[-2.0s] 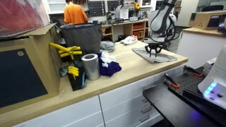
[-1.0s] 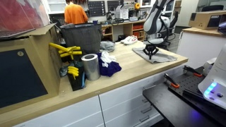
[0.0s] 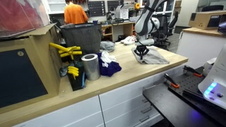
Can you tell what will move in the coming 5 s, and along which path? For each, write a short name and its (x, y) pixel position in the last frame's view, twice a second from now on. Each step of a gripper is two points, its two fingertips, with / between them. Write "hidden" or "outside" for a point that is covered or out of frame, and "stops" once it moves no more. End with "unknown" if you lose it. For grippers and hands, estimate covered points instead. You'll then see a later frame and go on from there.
grey towel: (150, 57) (147, 57) (144, 56) (141, 56) stops
gripper: (141, 59)/(141, 59) (137, 59)/(137, 59) (133, 58)/(133, 58) (129, 57)/(129, 57) (128, 50)/(125, 50) (141, 44)/(134, 43) (150, 45)/(142, 44) (151, 46)/(144, 45) (152, 45)/(145, 44) (153, 47)/(146, 46) (154, 49)/(147, 48)

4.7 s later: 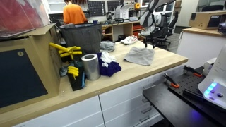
gripper: (154, 48)/(147, 47) (153, 49)/(147, 48) (151, 48)/(146, 47) (147, 50)/(142, 48) (147, 47)/(142, 45) (147, 49)/(143, 47) (147, 50)/(142, 49) (145, 51)/(142, 50) (141, 51)/(140, 51) (138, 48)/(138, 48) (138, 46)/(138, 46)

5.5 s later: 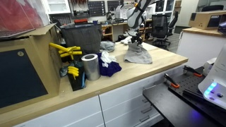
gripper: (138, 46)/(138, 46) (137, 45)/(137, 45) (136, 46)/(136, 46) (136, 50)/(136, 50) (140, 51)/(140, 51) (144, 50)/(144, 50) (147, 50)/(146, 50) (150, 48)/(144, 49) (152, 46)/(142, 46) (150, 52)/(140, 53) (152, 52)/(142, 54)

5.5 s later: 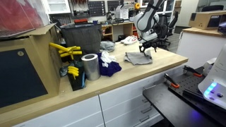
gripper: (155, 52)/(145, 55) (161, 49)/(151, 54) (163, 43)/(156, 50) (161, 43)/(153, 50) (155, 47)/(146, 51) (152, 51)/(143, 55) (154, 53)/(145, 56) (159, 47)/(151, 53) (161, 42)/(155, 50) (162, 44)/(157, 52) (157, 46)/(152, 51)

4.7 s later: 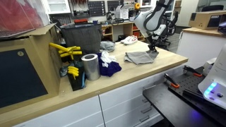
gripper: (161, 45)/(156, 52) (154, 46)/(148, 51) (147, 48)/(140, 51) (141, 53)/(133, 56) (139, 55)/(130, 58) (142, 59)/(133, 63) (142, 62)/(136, 65) (140, 63)/(140, 63) (140, 58)/(140, 58) (138, 54)/(137, 54) (133, 51)/(133, 51)

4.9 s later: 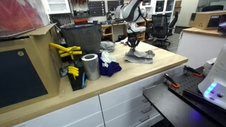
gripper: (134, 51)/(134, 51) (130, 52)/(130, 52) (132, 54)/(131, 54) (137, 50)/(130, 52) (144, 43)/(135, 45) (147, 49)/(138, 51) (149, 50)/(140, 52) (148, 48)/(139, 50) (144, 47)/(136, 49) (138, 48)/(129, 50) (139, 49)/(130, 50)

